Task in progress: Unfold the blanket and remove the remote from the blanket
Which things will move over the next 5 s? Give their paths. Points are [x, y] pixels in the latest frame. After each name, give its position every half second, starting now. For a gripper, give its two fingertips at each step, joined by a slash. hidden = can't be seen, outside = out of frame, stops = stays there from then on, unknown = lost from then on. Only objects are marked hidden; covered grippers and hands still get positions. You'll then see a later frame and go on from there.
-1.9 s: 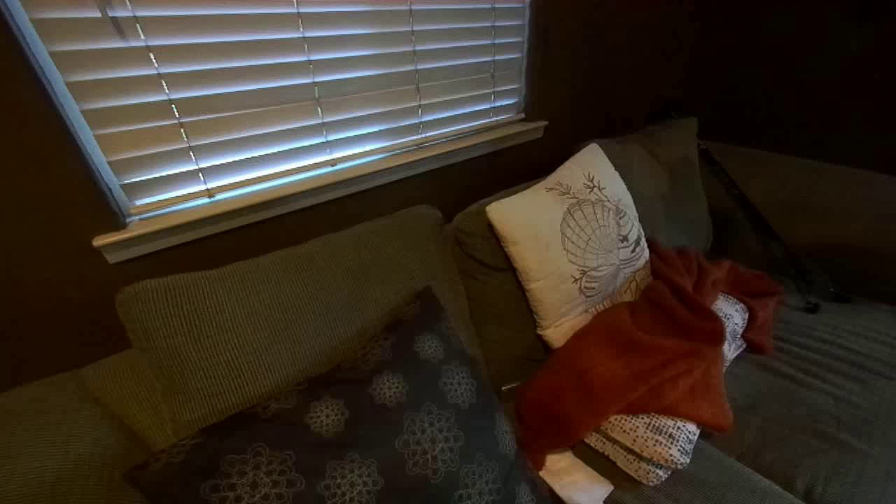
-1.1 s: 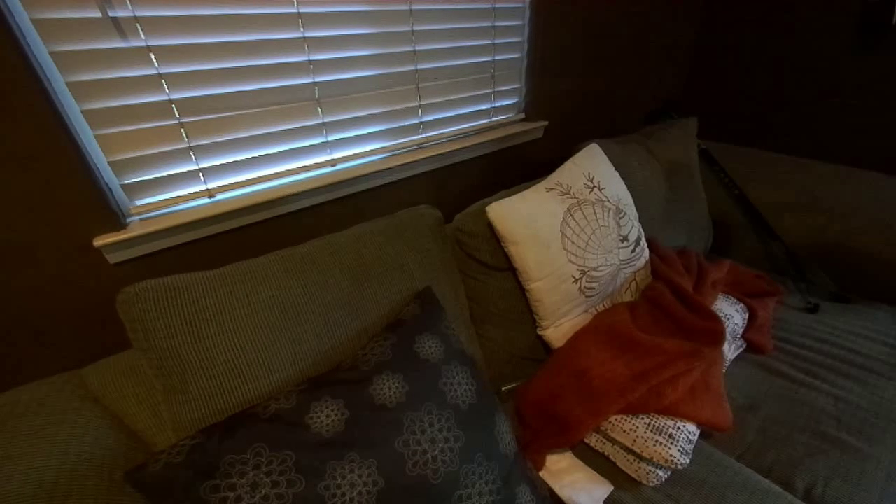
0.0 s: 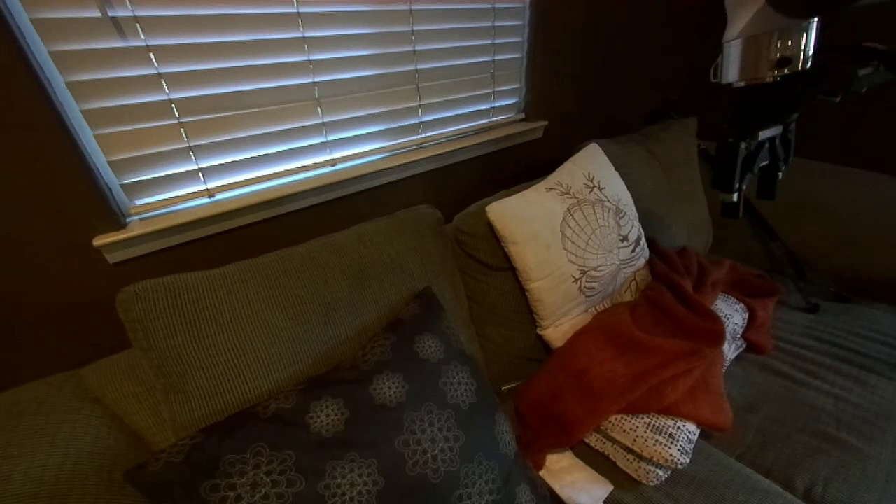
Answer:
gripper: [766, 198]/[733, 216] [762, 202]/[729, 221] [766, 225]/[733, 247] [759, 259]/[721, 279] [750, 277]/[712, 293] [741, 286]/[703, 301] [749, 301]/[711, 317] [750, 313]/[712, 327] [722, 310]/[687, 322] [700, 316]/[679, 322] [689, 307]/[686, 308]

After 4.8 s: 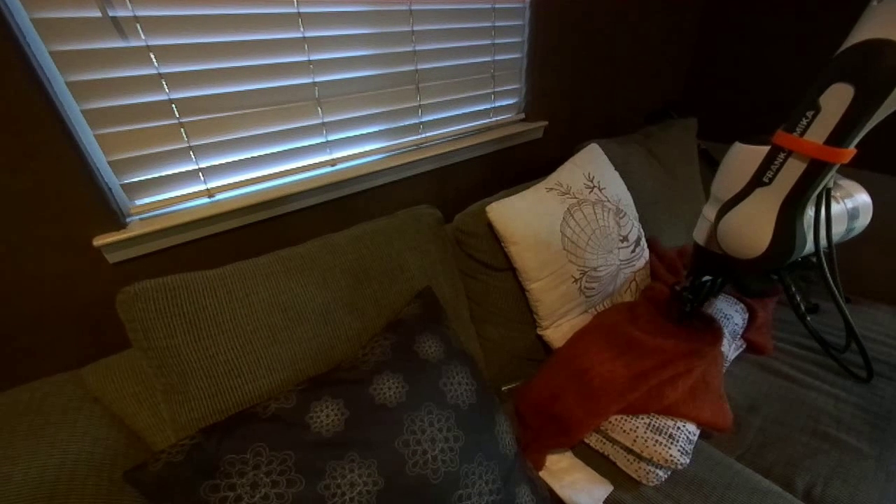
gripper: [692, 314]/[683, 317] [688, 294]/[685, 294] [665, 268]/[662, 269] [633, 265]/[630, 265] [623, 265]/[621, 265] [605, 267]/[597, 268] [606, 262]/[582, 265] [608, 256]/[575, 258] [611, 255]/[579, 258] [674, 274]/[642, 283] [742, 289]/[709, 303]

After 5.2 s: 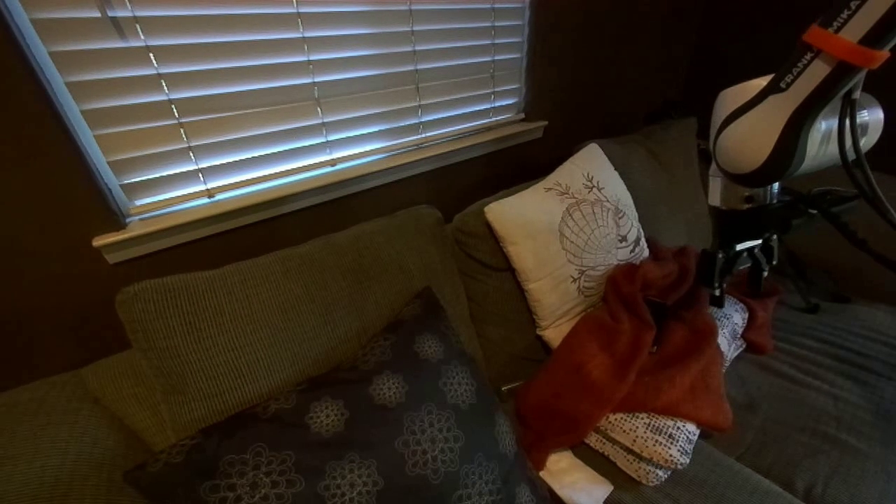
black remote control: [651, 325] [651, 325] [651, 325] [651, 325] [651, 325] [651, 325] [651, 325] [651, 325] [652, 324] [658, 314] [679, 287]
gripper: [754, 291]/[719, 306] [738, 289]/[697, 303] [727, 294]/[684, 306] [709, 293]/[667, 303] [691, 295]/[649, 303] [675, 306]/[633, 312] [671, 313]/[629, 318] [665, 314]/[627, 319] [657, 315]/[630, 318] [662, 305]/[635, 307] [686, 282]/[656, 286]

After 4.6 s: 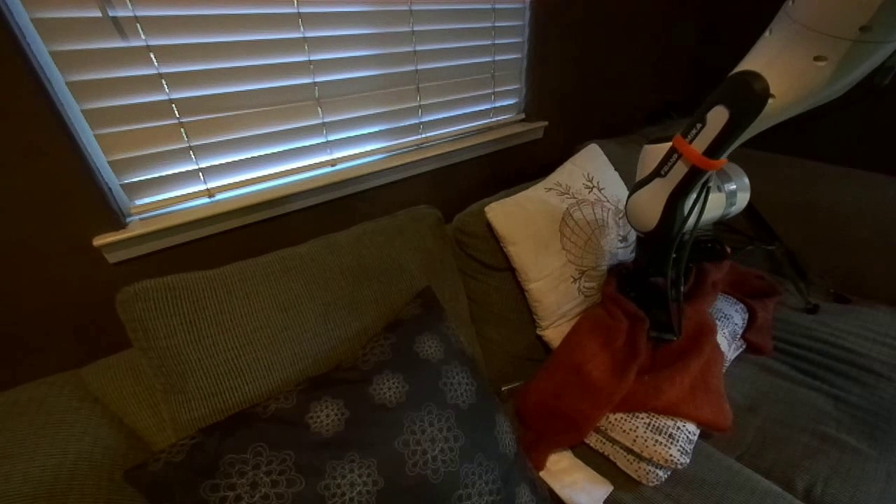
black remote control: [659, 312] [684, 281] [705, 247] [698, 197] [690, 158] [684, 152] [668, 134] [630, 122] [589, 138] [571, 148] [561, 159]
gripper: [666, 301]/[638, 304] [692, 275]/[662, 279] [714, 235]/[684, 242] [705, 183]/[675, 191] [683, 139]/[658, 152] [682, 139]/[657, 152] [662, 108]/[643, 127] [615, 99]/[603, 119] [578, 125]/[572, 143] [560, 136]/[557, 154] [550, 150]/[548, 168]

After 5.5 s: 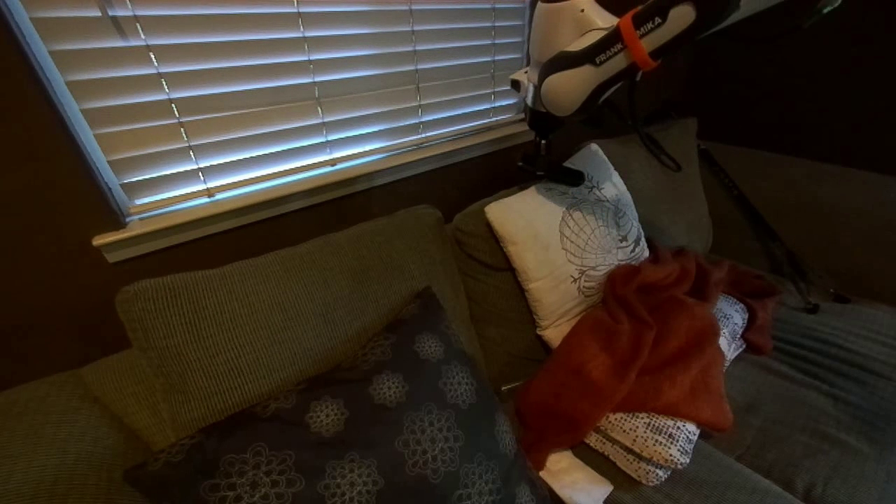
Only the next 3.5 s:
gripper: [540, 161]/[539, 178] [537, 164]/[537, 181] [537, 164]/[537, 181] [536, 157]/[536, 181] [535, 148]/[534, 172] [537, 117]/[533, 141] [549, 93]/[541, 114] [560, 86]/[551, 105]

